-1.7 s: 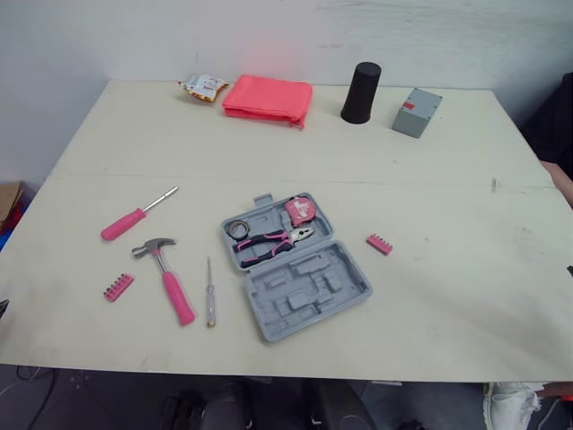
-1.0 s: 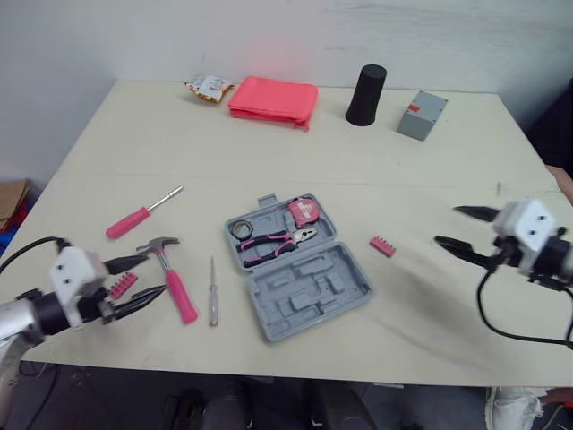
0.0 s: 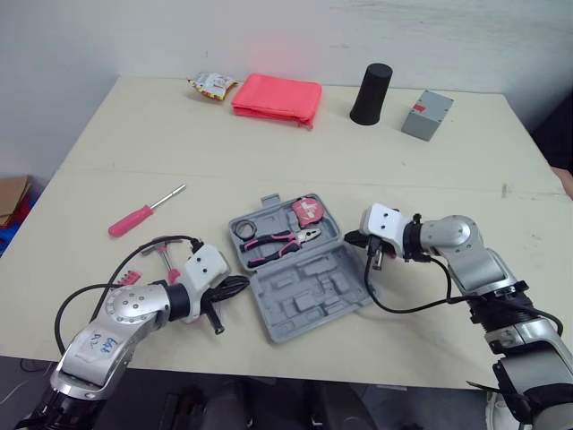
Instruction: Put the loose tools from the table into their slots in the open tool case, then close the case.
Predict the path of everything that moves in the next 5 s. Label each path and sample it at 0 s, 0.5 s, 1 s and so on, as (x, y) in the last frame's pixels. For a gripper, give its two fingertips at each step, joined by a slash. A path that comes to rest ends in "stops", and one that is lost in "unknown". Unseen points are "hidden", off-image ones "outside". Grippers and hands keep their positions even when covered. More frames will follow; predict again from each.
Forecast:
grey tool case: (301, 268) (308, 274) (314, 280) (316, 280) (315, 280) (311, 279) (312, 279) (316, 279) (316, 280) (320, 283) (320, 285)
clear tester screwdriver: (216, 293) (220, 291) (225, 289) (224, 290) (222, 291) (220, 292) (220, 291) (223, 289) (223, 289) (228, 276) (263, 246)
pink-handled hammer: (175, 278) (181, 275) (187, 273) (186, 274) (184, 275) stops
pink bit holder: (126, 283) (132, 279) (137, 276) (137, 277) (134, 279) (129, 282) (130, 281) (134, 278) (136, 277) (142, 276) hidden
left gripper: (248, 279)/(250, 282) (257, 273)/(258, 276) (265, 268)/(267, 270) (238, 252)/(240, 259) (118, 235)/(128, 246) (59, 230)/(85, 244) (156, 243)/(196, 264) (198, 282)/(244, 293) (205, 293)/(243, 299) (223, 278)/(231, 282) (257, 245)/(262, 254)
right gripper: (345, 236)/(344, 239) (352, 253)/(352, 256) (360, 270)/(360, 272) (394, 250)/(390, 261) (488, 224)/(467, 251) (503, 226)/(475, 269) (417, 225)/(401, 278) (393, 230)/(385, 287) (382, 229)/(376, 288) (387, 226)/(379, 283) (404, 223)/(391, 277)

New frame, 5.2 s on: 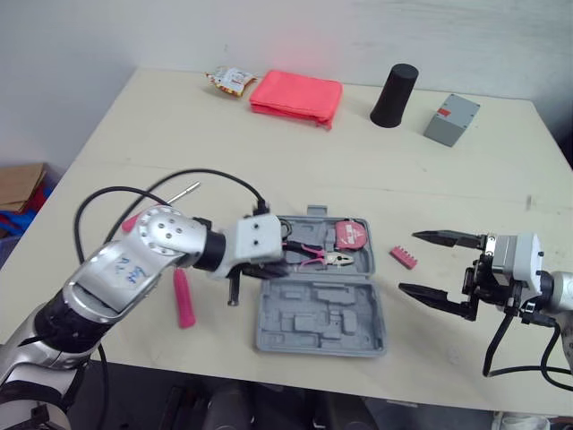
clear tester screwdriver: (294, 268) (307, 282) (303, 280) (301, 281) (292, 284) (288, 286) (286, 286) (286, 283) (299, 278) (304, 277) (304, 276)
left gripper: (286, 266)/(289, 273) (305, 280)/(305, 288) (297, 278)/(297, 285) (307, 269)/(307, 284) (306, 264)/(305, 288) (293, 260)/(288, 290) (284, 264)/(275, 294) (285, 276)/(281, 287) (298, 275)/(298, 283) (304, 275)/(304, 283) (313, 265)/(311, 289)
right gripper: (411, 235)/(398, 286) (415, 261)/(399, 312) (415, 259)/(397, 311) (414, 260)/(397, 313) (414, 262)/(397, 314) (410, 262)/(392, 314) (406, 262)/(388, 312) (401, 263)/(383, 313) (400, 263)/(382, 313) (398, 260)/(381, 312) (395, 261)/(380, 312)

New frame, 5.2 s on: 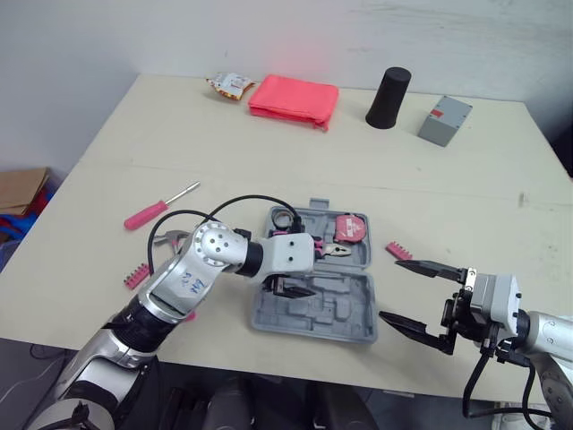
pink-handled hammer: (182, 276) (184, 275) (182, 278) (186, 282) (182, 283) (178, 284) (175, 285) (177, 283) (178, 283) (176, 284) (224, 224)
pink bit holder: (138, 276) (141, 275) (140, 278) (145, 281) (140, 284) (135, 286) (131, 288) hidden hidden hidden hidden
left gripper: (320, 254)/(316, 294) (312, 262)/(312, 267) (313, 273)/(312, 278) (316, 278)/(315, 282) (203, 274)/(215, 286) (90, 271)/(115, 289) (29, 264)/(67, 286) (129, 262)/(178, 274) (162, 274)/(199, 278) (170, 285)/(183, 286) (219, 223)/(231, 231)
right gripper: (394, 262)/(379, 314) (392, 262)/(376, 313) (392, 262)/(376, 313) (392, 262)/(376, 313) (433, 264)/(413, 311) (473, 266)/(450, 309) (484, 263)/(462, 307) (410, 250)/(401, 307) (385, 251)/(380, 312) (377, 257)/(373, 319) (409, 264)/(397, 324)

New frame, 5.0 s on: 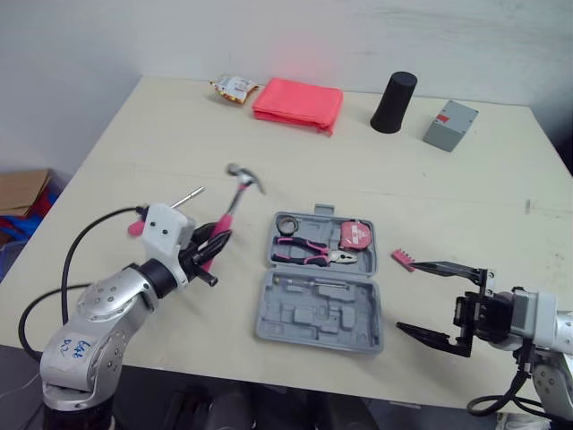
pink-handled hammer: (224, 224) (312, 302) (319, 301) (321, 299) (321, 299) (322, 299) (320, 299) (321, 301) (319, 303) stops
left gripper: (219, 223)/(231, 231) (298, 288)/(297, 310) (305, 291)/(304, 307) (311, 284)/(309, 310) (319, 278)/(317, 307) (328, 284)/(327, 288) (327, 293)/(326, 298) (329, 295)/(328, 300) (328, 298)/(328, 303) (310, 288)/(311, 298) (241, 245)/(248, 276)
right gripper: (409, 264)/(397, 324) (423, 289)/(414, 349) (413, 277)/(398, 338) (412, 271)/(394, 331) (411, 271)/(393, 330) (412, 274)/(394, 331) (416, 285)/(400, 340) (415, 278)/(397, 334) (415, 275)/(396, 329) (433, 283)/(413, 335) (502, 290)/(480, 339)

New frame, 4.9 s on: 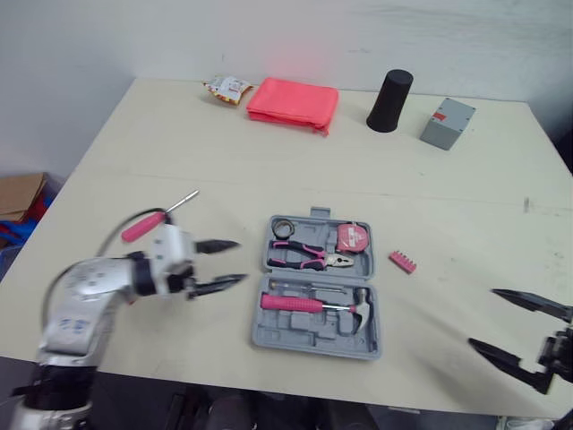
pink bit holder: (137, 290) (133, 290) (126, 292) (131, 288) (135, 285) (135, 285) (187, 285) (265, 289) (269, 303) (272, 309) (274, 308)
left gripper: (241, 245)/(248, 276) outside (40, 275)/(76, 299) (110, 286)/(138, 310) (119, 277)/(143, 297) (130, 277)/(145, 289) (186, 277)/(190, 291) (266, 278)/(262, 298) (271, 298)/(269, 310) (275, 305)/(274, 315) (279, 305)/(278, 315)
right gripper: (491, 290)/(468, 340) (549, 291)/(526, 335) (486, 272)/(458, 319) (404, 265)/(388, 322) (401, 268)/(385, 325) (401, 269)/(385, 325) (405, 270)/(389, 325) (411, 278)/(394, 333) (413, 286)/(395, 342) (413, 285)/(394, 341) (412, 277)/(392, 333)

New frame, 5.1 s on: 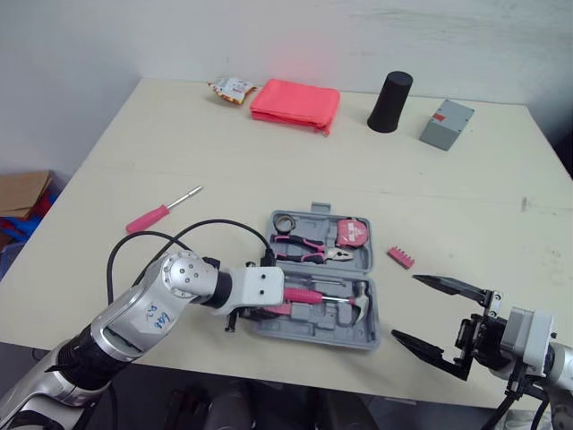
left gripper: (279, 305)/(278, 315) (278, 305)/(277, 313) (276, 304)/(275, 310) (275, 303)/(274, 307) (273, 298)/(272, 302) (205, 266)/(213, 272) (71, 267)/(109, 283) (139, 232)/(170, 259) (233, 234)/(243, 282) (260, 241)/(266, 293) (261, 243)/(268, 296)
right gripper: (412, 276)/(391, 331) (411, 277)/(391, 333) (409, 278)/(390, 334) (408, 279)/(389, 335) (414, 283)/(395, 338) (456, 291)/(435, 341) (562, 310)/(541, 350) (508, 272)/(474, 299) (431, 253)/(406, 279) (399, 248)/(381, 268) (396, 250)/(384, 264)

